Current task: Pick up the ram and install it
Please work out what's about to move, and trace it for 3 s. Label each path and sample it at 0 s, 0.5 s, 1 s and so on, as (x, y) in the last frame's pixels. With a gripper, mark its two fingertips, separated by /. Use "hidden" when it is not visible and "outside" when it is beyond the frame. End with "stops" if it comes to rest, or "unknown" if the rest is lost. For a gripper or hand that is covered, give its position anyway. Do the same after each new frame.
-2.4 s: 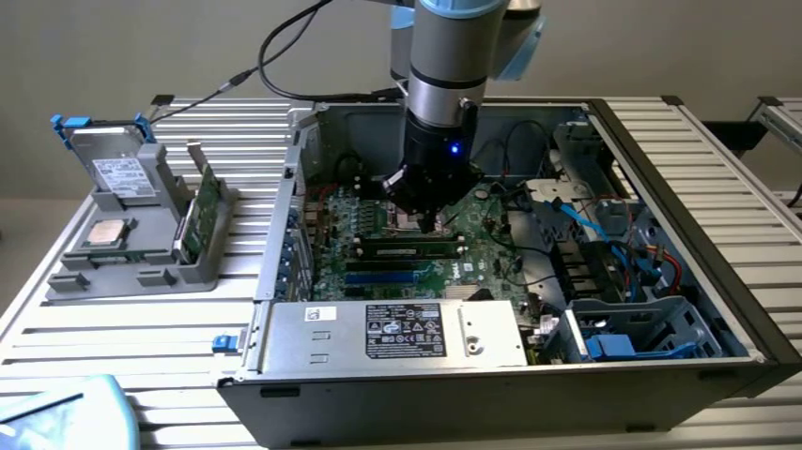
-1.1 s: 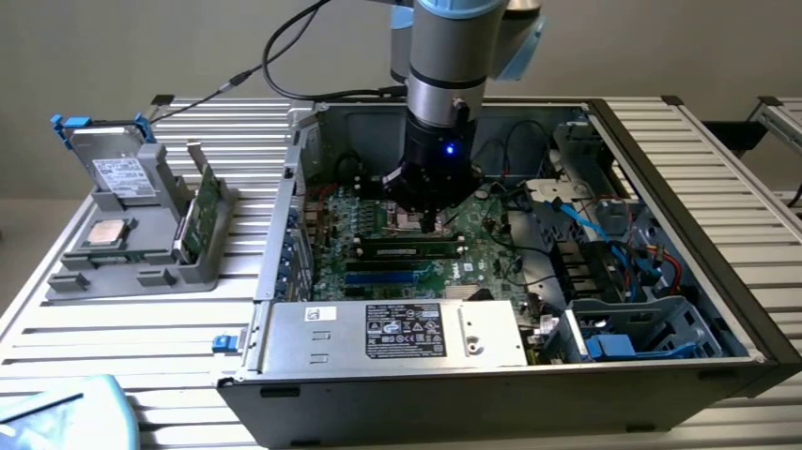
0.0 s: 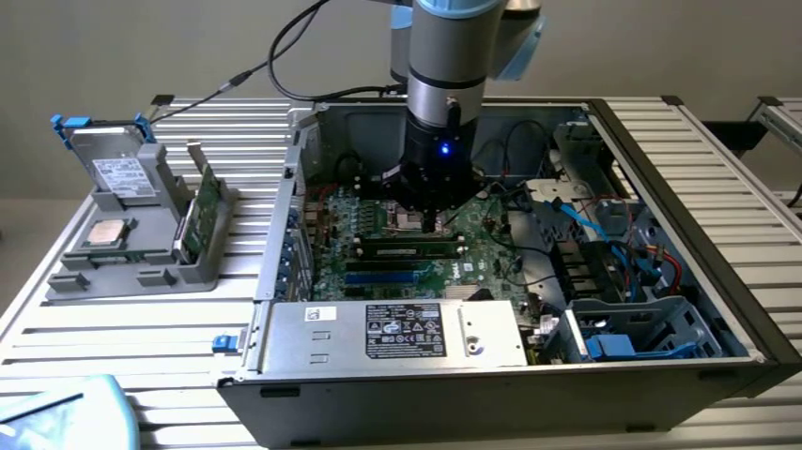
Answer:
gripper: (427, 226)/(426, 226) (426, 227)/(425, 227) (425, 227)/(425, 227) (422, 227)/(422, 227) (416, 229)/(416, 229) (411, 232)/(411, 232) (410, 230)/(410, 230)

